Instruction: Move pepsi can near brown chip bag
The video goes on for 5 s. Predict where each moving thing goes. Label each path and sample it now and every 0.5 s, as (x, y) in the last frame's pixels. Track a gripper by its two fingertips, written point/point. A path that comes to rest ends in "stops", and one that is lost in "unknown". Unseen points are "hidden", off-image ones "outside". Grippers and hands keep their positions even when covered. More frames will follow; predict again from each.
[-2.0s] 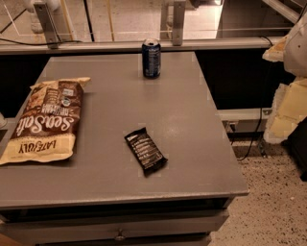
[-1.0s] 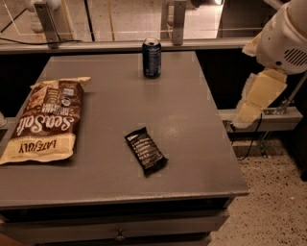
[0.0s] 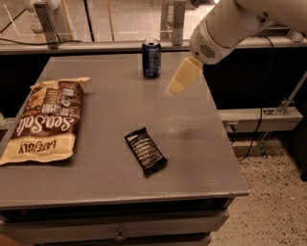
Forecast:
blue pepsi can: (152, 59) (152, 59) (152, 59) (152, 59) (152, 59) (152, 59) (152, 59) (151, 56) (151, 53) (140, 57) (125, 67)
robot gripper: (169, 93)/(191, 50) (155, 87)/(176, 46) (151, 85)/(172, 45) (153, 87)/(173, 49) (153, 86)/(171, 49) (148, 81)/(163, 49) (140, 76)/(152, 49) (141, 70)/(148, 52) (141, 64)/(145, 54) (131, 69)/(134, 57) (118, 80)/(121, 66)

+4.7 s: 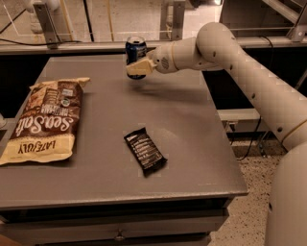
blue pepsi can: (136, 58) (122, 71) (112, 84) (101, 90) (90, 104) (84, 110) (82, 113) (80, 115) (79, 117) stops
brown chip bag: (47, 121) (47, 121) (47, 121) (47, 121) (47, 121) (43, 122) (42, 122) stops
robot gripper: (128, 70)/(131, 58) (115, 84)/(118, 70) (106, 98)/(107, 83) (95, 106)/(97, 90) (83, 121)/(86, 103) (79, 128)/(81, 109) (77, 132)/(79, 112) (77, 136)/(78, 112) (76, 139)/(77, 113) (82, 154)/(77, 105) (96, 146)/(92, 90)

